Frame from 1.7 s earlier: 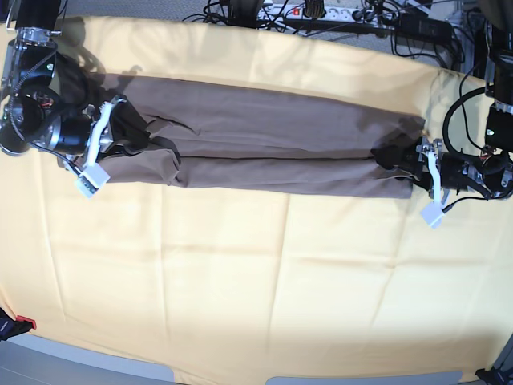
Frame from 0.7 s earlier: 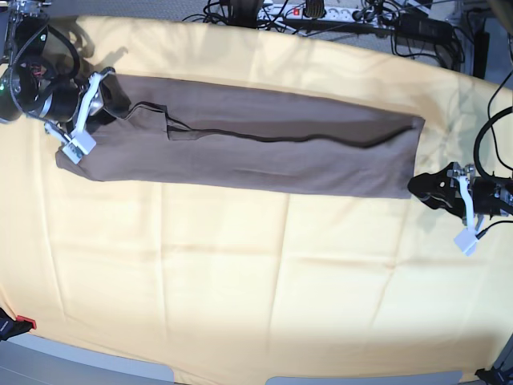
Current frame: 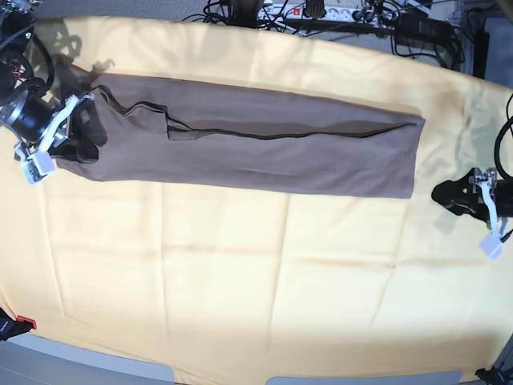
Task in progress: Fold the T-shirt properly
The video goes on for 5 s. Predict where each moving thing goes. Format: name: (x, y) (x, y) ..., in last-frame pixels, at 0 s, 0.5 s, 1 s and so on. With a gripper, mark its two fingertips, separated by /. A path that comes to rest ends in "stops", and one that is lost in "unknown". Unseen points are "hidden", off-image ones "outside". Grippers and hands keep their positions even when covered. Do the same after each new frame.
brown-grey T-shirt: (232, 136) (232, 136) (232, 136) (232, 136) (232, 136) (232, 137) (245, 139) (260, 140) (260, 141) (243, 138) (228, 136)
robot's left gripper: (445, 207)/(433, 198) (466, 185)/(455, 183) (414, 165)/(406, 164) (393, 162)/(386, 161) (385, 158)/(384, 158) (394, 173)/(393, 173) (401, 174)/(400, 174) (432, 175)/(431, 175) (429, 184)/(428, 184) (387, 191)/(386, 190) (329, 187)/(328, 186)
robot's right gripper: (99, 160)/(97, 161) (94, 139)/(93, 139) (94, 138)/(93, 139) (94, 139)/(93, 139) (95, 139)/(94, 140) (102, 144)/(101, 144) (99, 142)/(98, 142) (102, 146)/(102, 146) (103, 144)/(103, 144) (113, 140)/(112, 141) (113, 140)/(112, 141)

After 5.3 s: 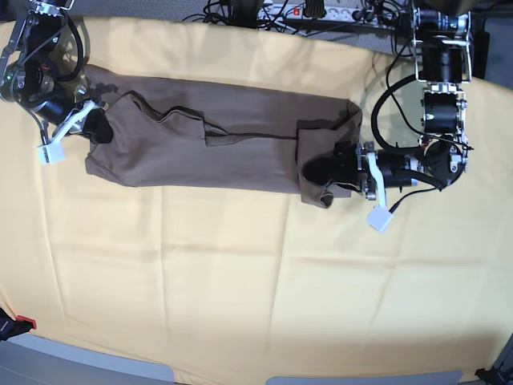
robot's left gripper: (310, 179)/(309, 178) (301, 180)/(292, 175) (301, 184)/(293, 179) (286, 171)/(277, 165) (285, 176)/(285, 176) (328, 213)/(328, 213) (365, 211)/(364, 211) (329, 174)/(328, 174) (308, 165)/(308, 165) (300, 146)/(300, 146) (290, 118)/(290, 118)
robot's right gripper: (113, 140)/(112, 141) (113, 140)/(112, 141) (113, 140)/(112, 141) (113, 140)/(112, 141) (113, 140)/(112, 141) (113, 140)/(112, 141) (113, 140)/(112, 141) (113, 140)/(112, 141) (113, 141)/(112, 141) (112, 182)/(111, 182) (111, 194)/(110, 194)

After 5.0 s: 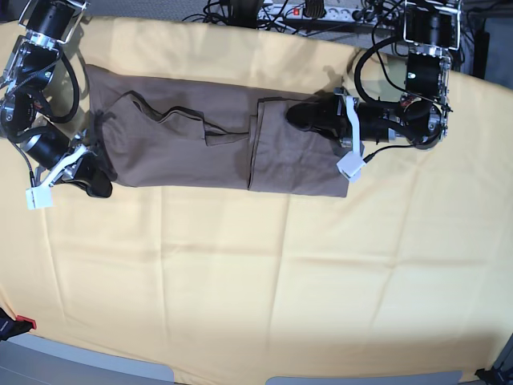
brown-grey T-shirt: (219, 135) (219, 135) (219, 135) (219, 135) (221, 135) (192, 140) (172, 148) (203, 154) (228, 154) (242, 154) (250, 150)
robot's left gripper: (290, 118)/(290, 118) (314, 146)/(314, 146) (355, 161)/(355, 161) (364, 161)/(364, 161) (364, 161)/(364, 161) (386, 179)/(386, 179) (398, 181)/(398, 181) (397, 177)/(397, 177) stops
robot's right gripper: (111, 194)/(110, 194) (90, 165)/(72, 165) (93, 131)/(77, 128) (119, 122)/(106, 121) (137, 115)/(136, 115) (101, 139)/(99, 139) (77, 162)/(75, 163) (174, 151)/(172, 154) (254, 143)/(241, 163) (258, 139)/(234, 180) (263, 117)/(241, 156)

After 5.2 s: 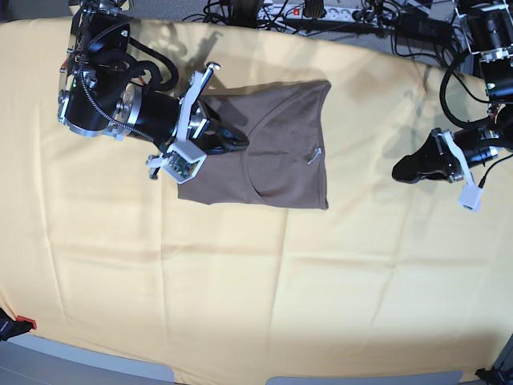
brown-grey T-shirt: (252, 147) (252, 147) (252, 147) (252, 147) (252, 147) (251, 158) (244, 174) (241, 181) (242, 181) (246, 179) (249, 175)
robot's left gripper: (397, 177)/(397, 177) (321, 144)/(321, 144) (267, 90)/(267, 90) (255, 90)/(255, 89) (270, 103)/(270, 103) (286, 139)/(286, 138) (280, 186)/(280, 185) (299, 193)/(299, 192) (348, 222)/(348, 221) (345, 196)/(345, 196) (345, 195)/(344, 195)
robot's right gripper: (250, 141)/(249, 143) (226, 194)/(225, 195) (198, 226)/(197, 227) (214, 207)/(213, 208) (213, 180)/(212, 181) (218, 158)/(217, 159) (203, 141)/(202, 142) (174, 156)/(173, 157) (177, 154)/(176, 155) (204, 142)/(203, 143) (216, 106)/(215, 107)

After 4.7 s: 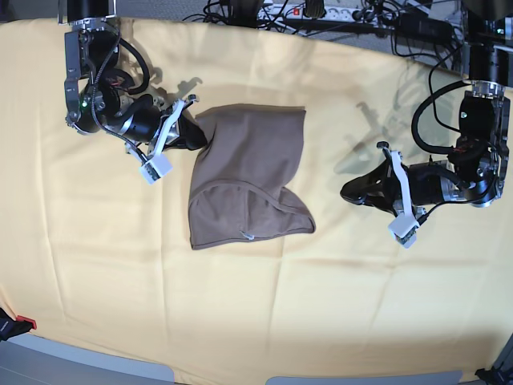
brown-grey T-shirt: (248, 178) (249, 173) (250, 168) stops
robot's left gripper: (345, 195)/(345, 195) (343, 195)/(343, 195) (304, 182)/(304, 182) (273, 169)/(272, 168) (291, 157)/(291, 157) (329, 165)/(329, 165) (362, 118)/(361, 118) (368, 20)/(368, 20) outside outside outside
robot's right gripper: (211, 130)/(210, 131) (202, 118)/(201, 119) (211, 133)/(210, 134) (232, 120)/(231, 121) (221, 99)/(221, 100) (198, 125)/(197, 126) (130, 96)/(129, 97) (115, 8)/(114, 8) outside outside outside

